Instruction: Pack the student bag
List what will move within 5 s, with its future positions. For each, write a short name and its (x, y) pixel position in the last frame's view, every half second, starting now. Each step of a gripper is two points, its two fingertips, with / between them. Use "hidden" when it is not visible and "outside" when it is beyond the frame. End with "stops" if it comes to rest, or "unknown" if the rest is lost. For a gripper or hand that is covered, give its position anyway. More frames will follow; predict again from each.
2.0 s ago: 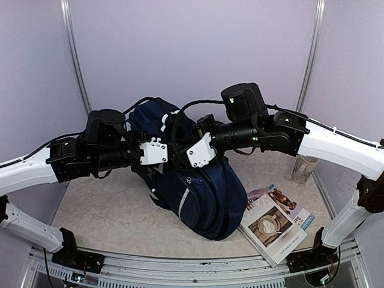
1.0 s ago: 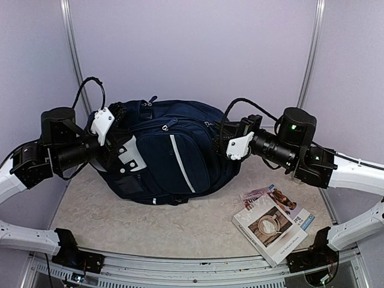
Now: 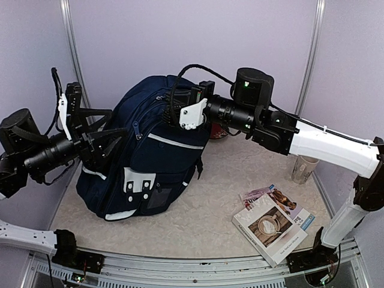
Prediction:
navy blue backpack: (144, 148) (143, 150) (157, 146) (157, 146) (157, 147) (157, 147) (160, 148) (160, 148) (146, 147) (176, 144) (179, 144)
robot's left gripper: (114, 114)/(129, 132) (118, 98)/(144, 115) (121, 92)/(139, 106) (124, 84)/(142, 98) (133, 91)/(147, 111) (142, 97)/(152, 111) (137, 99)/(149, 114) (144, 113)/(145, 114) (115, 116)/(116, 116) (123, 141)/(124, 141) (118, 129)/(137, 147)
robot's right gripper: (166, 96)/(166, 96) (162, 100)/(162, 100) (162, 101)/(162, 101) (162, 102)/(162, 102) (163, 104)/(163, 104) (164, 105)/(164, 105) (165, 107)/(165, 106) (170, 109)/(170, 109) (212, 122)/(213, 122) (204, 86)/(204, 85) (190, 91)/(190, 91)

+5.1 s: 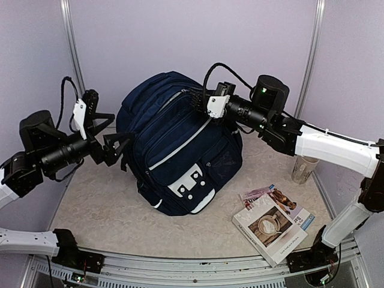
navy blue backpack: (179, 144) (178, 145) (179, 146) (172, 149) (162, 151) (156, 154) (151, 164) (147, 172) (148, 164) (150, 137) (149, 129)
robot's left gripper: (114, 117)/(134, 135) (142, 98)/(164, 115) (150, 104)/(158, 111) (133, 110)/(134, 111) (123, 111)/(124, 112) (110, 102)/(111, 103) (123, 107)/(124, 108) (137, 126)/(137, 128) (132, 114)/(140, 128) (86, 82)/(111, 88) (87, 130)/(110, 123)
robot's right gripper: (189, 91)/(189, 91) (188, 95)/(188, 95) (190, 97)/(190, 97) (220, 114)/(221, 114) (225, 135)/(225, 135) (215, 137)/(224, 119) (199, 107)/(212, 74) (146, 144)/(151, 110) (150, 129)/(150, 126) (171, 99)/(173, 98) (177, 97)/(179, 97)

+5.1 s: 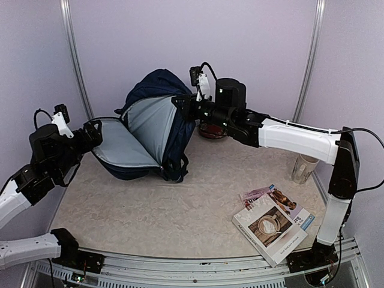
navy blue backpack: (148, 129) (145, 132) (143, 132) (125, 123) (161, 148) (174, 176) (163, 179) stops
white book with coffee cover: (269, 230) (269, 230) (269, 230) (269, 230) (269, 230) (269, 230) (269, 230) (258, 228) (248, 227) (247, 227) (244, 226)
robot's left gripper: (79, 132)/(100, 122) (82, 148)/(99, 137) (94, 129)/(96, 128) (98, 96)/(100, 96) (154, 110)/(156, 111) (176, 136)/(178, 137) (167, 145)/(169, 147) (163, 146)/(165, 147) stops
robot's right gripper: (174, 99)/(176, 98) (171, 101)/(173, 100) (164, 104)/(166, 103) (140, 116)/(144, 115) (177, 177)/(190, 176) (222, 180)/(245, 177) (255, 193)/(279, 196) (252, 207)/(273, 208) (212, 190)/(232, 188) (248, 201)/(274, 201) (260, 234)/(286, 235)

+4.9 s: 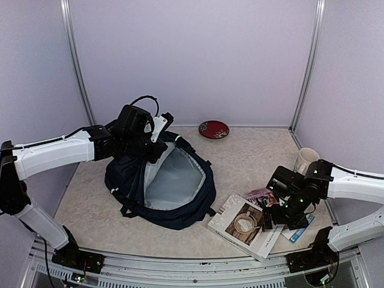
navy blue backpack: (161, 179) (161, 179) (151, 179) (146, 178) stops
white book with coffee cover: (247, 227) (235, 224) (223, 219) (218, 215) (220, 204) (220, 191) (198, 185) (158, 173) (142, 168) stops
robot's left gripper: (163, 146)/(165, 148) (164, 147)/(166, 149) (163, 151)/(165, 153) (161, 153)/(163, 155) (161, 153)/(163, 155) (161, 154)/(163, 155) (162, 154)/(164, 155) (163, 153)/(164, 155) (158, 145)/(160, 146) (157, 145)/(159, 146) (159, 148)/(161, 149)
robot's right gripper: (263, 228)/(289, 228) (246, 228)/(266, 235) (246, 223)/(253, 227) (246, 220)/(246, 220) (250, 198)/(250, 198) (253, 190)/(253, 190) (228, 182)/(228, 182) (183, 173)/(183, 173) (154, 162)/(156, 166) (155, 161)/(178, 164) (252, 196)/(276, 197)

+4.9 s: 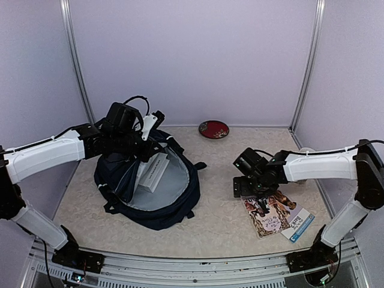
pink illustrated paperback: (266, 212) (265, 212) (235, 219) (235, 220) (235, 220) (206, 221) (195, 214) (185, 206) (181, 208) (182, 213) (205, 193)
robot's right gripper: (236, 190)/(260, 189) (260, 199)/(279, 206) (238, 212)/(247, 216) (235, 202)/(248, 207) (242, 216)/(256, 219) (215, 217)/(225, 222) (202, 208)/(212, 215) (184, 190)/(196, 197) (183, 194)/(193, 199) (196, 204)/(197, 205) (211, 189)/(211, 189)

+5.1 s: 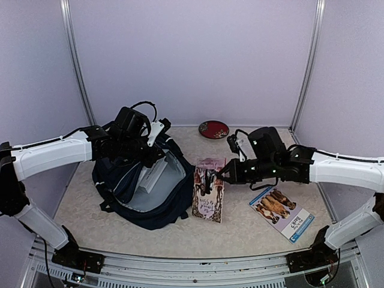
pink illustrated paperback: (209, 190) (209, 177) (176, 193) (162, 188) (165, 188) (166, 188) (166, 188) (164, 187) (160, 178) (153, 167) (147, 162)
robot's right gripper: (218, 176)/(218, 176) (218, 164)/(218, 164) (184, 177)/(185, 177) (171, 174)/(171, 174) (173, 168)/(180, 170) (193, 162)/(209, 164) (187, 209)/(193, 212) (183, 206)/(184, 206) (183, 187)/(183, 187) (179, 164)/(179, 164) (167, 151)/(172, 153)

